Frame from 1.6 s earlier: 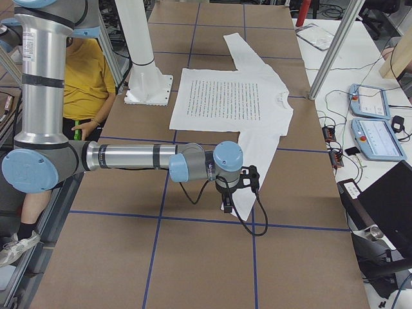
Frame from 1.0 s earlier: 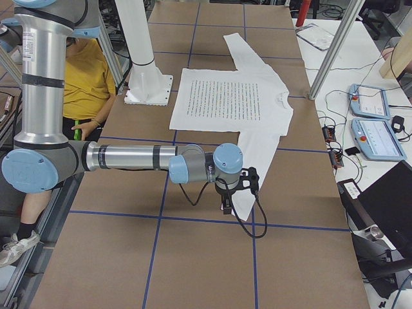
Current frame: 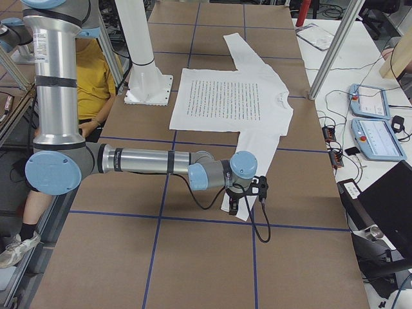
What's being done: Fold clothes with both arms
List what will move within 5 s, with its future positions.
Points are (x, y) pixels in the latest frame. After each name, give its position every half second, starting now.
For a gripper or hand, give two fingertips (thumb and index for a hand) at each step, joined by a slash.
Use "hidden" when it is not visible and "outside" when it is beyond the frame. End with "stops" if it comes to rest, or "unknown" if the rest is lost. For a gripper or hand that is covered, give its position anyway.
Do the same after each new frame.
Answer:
white printed long-sleeve shirt: (238, 113) (238, 113) (238, 113) (238, 113) (238, 113) (238, 112) (238, 111) (238, 108) (236, 104) (235, 99) (234, 97)
hand on the left: outside outside (42, 135)/(39, 140) (41, 134)/(37, 139) (39, 132)/(33, 135) (38, 131)/(31, 134) stops
robot's right gripper: (232, 191)/(231, 210) (240, 195)/(236, 212) (236, 195)/(231, 211) (233, 198)/(228, 214) (232, 205)/(228, 216) (230, 210)/(230, 210) (237, 192)/(237, 193) (249, 162)/(249, 162) (258, 118)/(258, 118) (260, 83)/(260, 83) (254, 61)/(254, 61)

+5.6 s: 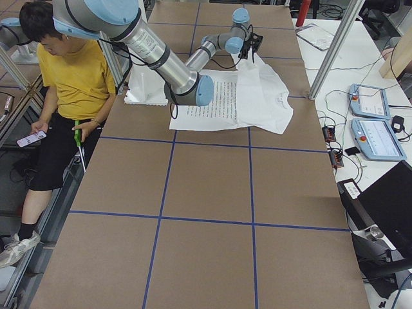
hand on the left: (37, 132)/(29, 136) (37, 132)/(29, 136) (37, 133)/(29, 136) (31, 132)/(23, 136) (25, 132)/(18, 136) (25, 132)/(18, 136) (28, 132)/(21, 136) (31, 131)/(23, 136) (33, 131)/(25, 136) stops
robot's left gripper: outside outside outside outside outside/(234, 3) (237, 13)/(236, 16) (235, 25)/(234, 29) (237, 30)/(236, 33) (238, 32)/(238, 35) stops
robot's right gripper: (246, 59)/(246, 59) (245, 59)/(245, 59) (241, 60)/(241, 61) (239, 59)/(237, 63) (241, 51)/(236, 62) (245, 63)/(238, 74) (246, 71)/(238, 83) (245, 75)/(238, 87) stops

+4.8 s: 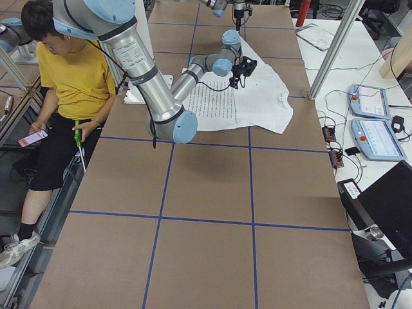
hand on the left: (36, 131)/(28, 136) (35, 131)/(28, 136) (35, 131)/(28, 136) (36, 132)/(29, 136) (37, 132)/(29, 136) (39, 132)/(29, 137) (41, 134)/(29, 138) (44, 139)/(32, 144) (48, 144)/(34, 149) (49, 140)/(38, 147) (49, 133)/(42, 142)
robot's left gripper: (238, 34)/(238, 36) (239, 34)/(239, 34) (245, 32)/(245, 32) (249, 37)/(249, 37) (256, 54)/(256, 54) (254, 72)/(254, 72) (244, 88)/(244, 88) (242, 93)/(242, 93) (237, 97)/(237, 97) (238, 101)/(238, 101) (236, 99)/(240, 101)
robot's right gripper: (245, 77)/(237, 89) (245, 77)/(237, 88) (248, 84)/(241, 96) (253, 101)/(248, 114) (255, 116)/(251, 130) (256, 124)/(252, 139) (256, 126)/(252, 141) stops

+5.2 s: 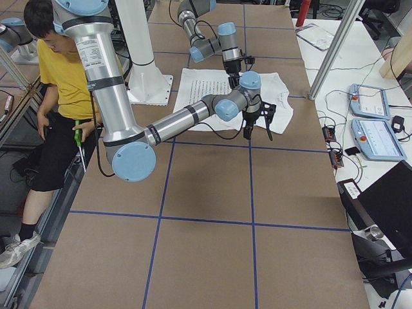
hand on the left: (49, 130)/(44, 140) (48, 134)/(43, 146) (48, 135)/(43, 147) (48, 134)/(43, 147) (49, 134)/(43, 146) (46, 138)/(41, 149) (42, 142)/(39, 153) (42, 140)/(39, 150) (43, 136)/(39, 144) stops
robot's left gripper: (237, 98)/(241, 99) (237, 84)/(240, 84) (238, 67)/(239, 68) (239, 62)/(240, 64) (239, 62)/(240, 64) (239, 62)/(240, 64) (239, 62)/(240, 63) (238, 61)/(239, 63) (222, 58)/(224, 60) (200, 66)/(202, 69) (191, 65)/(193, 68)
robot's right gripper: (254, 124)/(249, 139) (234, 108)/(225, 121) (207, 107)/(196, 117) (187, 111)/(176, 119) (183, 120)/(171, 127) (179, 124)/(168, 131) (177, 127)/(170, 131) (173, 128)/(173, 128) (173, 126)/(173, 126) stops

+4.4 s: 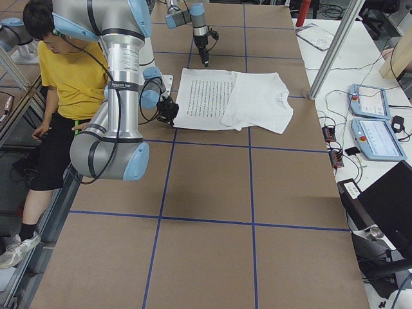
hand on the left: (44, 133)/(40, 140) (43, 135)/(40, 142) (43, 137)/(40, 143) (43, 137)/(40, 144) (44, 137)/(40, 144) (44, 136)/(41, 142) (45, 133)/(42, 140) (46, 132)/(43, 137) (47, 133)/(44, 139) (48, 135)/(44, 141) (57, 137)/(52, 144)
robot's left gripper: (204, 65)/(206, 67) (192, 65)/(195, 68) (188, 65)/(191, 69) (187, 66)/(189, 70) (186, 67)/(188, 71) (184, 67)/(186, 71) (183, 68)/(185, 71) (183, 68)/(185, 72) (183, 69)/(184, 71) (180, 69)/(180, 69) (178, 67)/(178, 67)

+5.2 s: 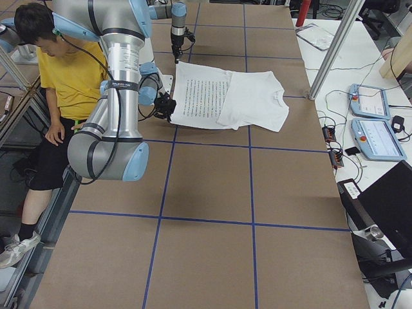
white printed long-sleeve shirt: (229, 98) (231, 98) (236, 98) (243, 98) (250, 98) (253, 98) (255, 98) stops
hand on the left: (62, 138)/(57, 145) (62, 138)/(57, 145) (57, 140)/(51, 146) (47, 142)/(42, 147) (40, 144)/(35, 148) (42, 146)/(37, 149) stops
hand on the right: (72, 128)/(82, 140) (72, 129)/(82, 141) (72, 129)/(82, 141) (72, 130)/(82, 142) (72, 130)/(81, 142) (74, 130)/(79, 142) (74, 129)/(76, 139) (70, 125)/(70, 134) (67, 122)/(65, 129) (64, 121)/(61, 127) (63, 122)/(59, 129)
robot's left gripper: (177, 64)/(177, 65) (180, 60)/(180, 60) (203, 56)/(203, 57) (227, 55)/(227, 55) (246, 55)/(246, 55) (258, 55)/(258, 55) (264, 62)/(264, 62) (266, 65)/(266, 65) stops
robot's right gripper: (170, 121)/(169, 122) (176, 116)/(175, 117) (196, 112)/(195, 113) (222, 113)/(221, 113) (242, 112)/(241, 112) (258, 114)/(257, 114) (270, 120)/(270, 121) (274, 123)/(273, 123) (276, 127)/(276, 127) stops

